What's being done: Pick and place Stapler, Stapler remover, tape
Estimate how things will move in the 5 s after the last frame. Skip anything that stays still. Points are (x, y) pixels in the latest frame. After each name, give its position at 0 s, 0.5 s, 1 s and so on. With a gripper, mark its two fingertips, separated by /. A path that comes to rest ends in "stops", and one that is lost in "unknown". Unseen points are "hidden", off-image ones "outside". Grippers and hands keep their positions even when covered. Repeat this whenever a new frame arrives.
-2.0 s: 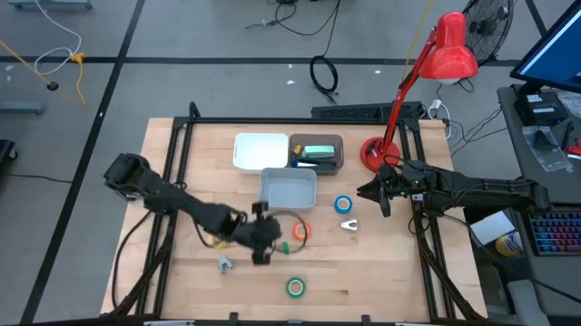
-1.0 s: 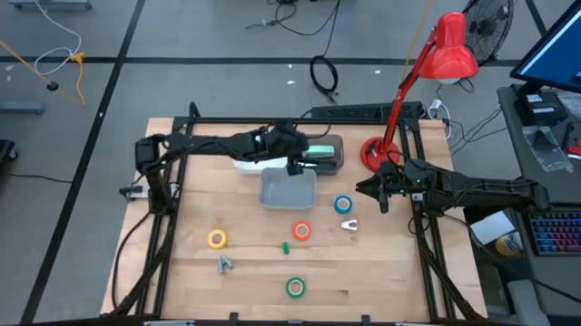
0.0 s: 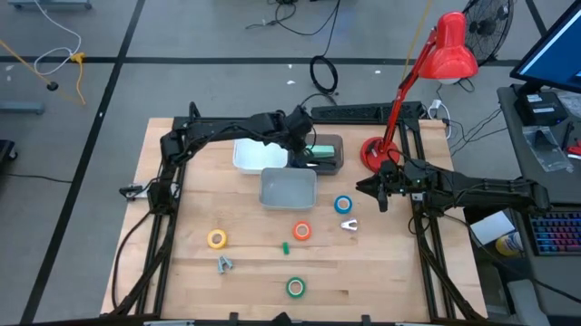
robot's left gripper: (301, 143)/(303, 146) (300, 144)/(303, 146) (299, 142)/(304, 147) (301, 135)/(308, 143) (287, 159)/(293, 170) (289, 191)/(292, 203) (256, 200)/(257, 212) (226, 203)/(223, 216) (214, 202)/(210, 215) (203, 195)/(198, 208) (203, 194)/(198, 207)
robot's right gripper: (356, 187)/(357, 184) (356, 187)/(357, 184) (356, 187)/(357, 184) (356, 187)/(356, 184) (355, 185)/(355, 182) (355, 199)/(354, 195) (338, 206)/(337, 202) (306, 220)/(306, 216) (283, 240)/(284, 235) (270, 251)/(272, 247) (280, 260)/(285, 255)

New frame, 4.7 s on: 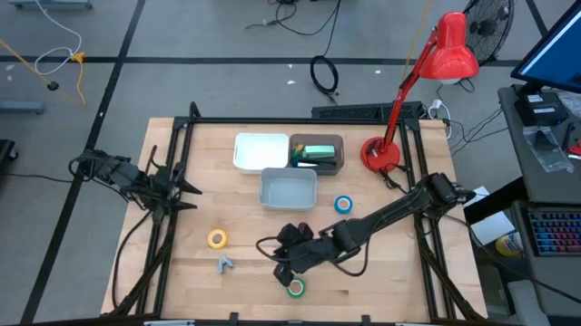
robot's right gripper: (273, 256)/(275, 252) (279, 259)/(286, 253) (279, 258)/(287, 254) (276, 256)/(284, 252) (275, 256)/(282, 252) (275, 256)/(282, 252) (268, 255)/(275, 251) (274, 253)/(281, 250) (279, 252)/(288, 248) stops

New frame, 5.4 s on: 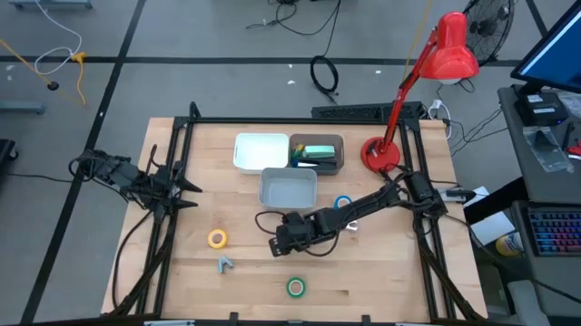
small bright green block: hidden hidden hidden hidden hidden (273, 171) (290, 145) hidden hidden hidden hidden
robot's left gripper: (203, 192)/(199, 205) (203, 192)/(199, 205) (203, 192)/(199, 205) (203, 192)/(198, 205) (203, 192)/(198, 204) (202, 187)/(197, 199) (203, 173)/(201, 184) (201, 164)/(202, 174) stops
robot's right gripper: (280, 249)/(289, 247) (280, 251)/(289, 249) (283, 251)/(287, 250) (269, 254)/(272, 253) (264, 247)/(266, 247) (267, 188)/(269, 186) (293, 144)/(296, 142) (299, 145)/(301, 143) (297, 153)/(300, 150) stops

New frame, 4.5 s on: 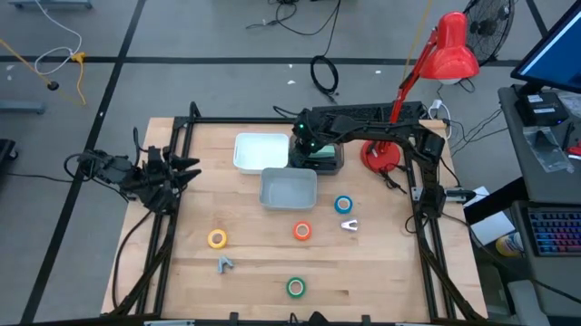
robot's right gripper: (296, 153)/(299, 150) (296, 153)/(300, 149) (297, 161)/(300, 155) (339, 185)/(343, 181) (355, 196)/(361, 192) (349, 200)/(360, 194) (348, 202)/(357, 197) (343, 200)/(353, 196) (343, 200)/(353, 196) (344, 207)/(353, 203) (346, 208)/(353, 205)

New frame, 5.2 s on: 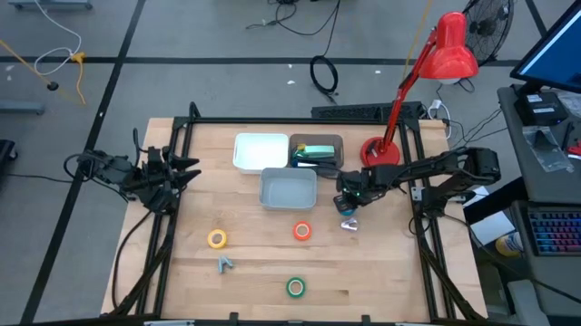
blue tape roll: (346, 206) (325, 182) (309, 162) (285, 151) (271, 150) (268, 153) (267, 156) (267, 159) (267, 161) (266, 158) (251, 143)
robot's left gripper: (201, 161)/(202, 171) (201, 162)/(202, 172) (218, 169)/(221, 179) (234, 158)/(240, 169) (247, 157)/(250, 169) (261, 154)/(263, 167) (266, 158)/(267, 171) (270, 164)/(269, 174) (269, 170)/(269, 172) (269, 166)/(269, 168) (256, 148)/(257, 150)
robot's right gripper: (348, 206)/(352, 205) (329, 183)/(330, 183) (309, 154)/(310, 154) (286, 144)/(287, 142) (271, 140)/(272, 138) (269, 146)/(269, 144) (268, 148)/(269, 146) (268, 150)/(269, 148) (268, 151)/(269, 148) (278, 166)/(280, 158) (310, 167)/(314, 159)

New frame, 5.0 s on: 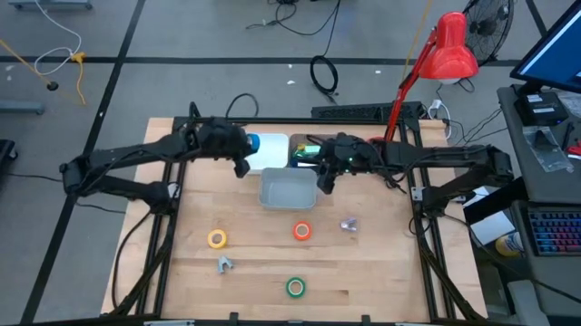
robot's left gripper: (256, 148)/(257, 150) (253, 153)/(254, 155) (251, 156)/(252, 158) (250, 155)/(251, 159) (250, 150)/(252, 160) (238, 149)/(244, 159) (221, 179)/(228, 189) (217, 212)/(223, 222) (207, 222)/(214, 233) (207, 224)/(214, 235) (214, 229)/(216, 232)
robot's right gripper: (310, 167)/(314, 159) (312, 169)/(315, 161) (310, 168)/(313, 160) (308, 167)/(312, 159) (308, 167)/(312, 160) (309, 167)/(312, 160) (318, 172)/(321, 165) (335, 175)/(338, 168) (345, 174)/(348, 167) (347, 177)/(350, 170) (349, 181)/(352, 174)

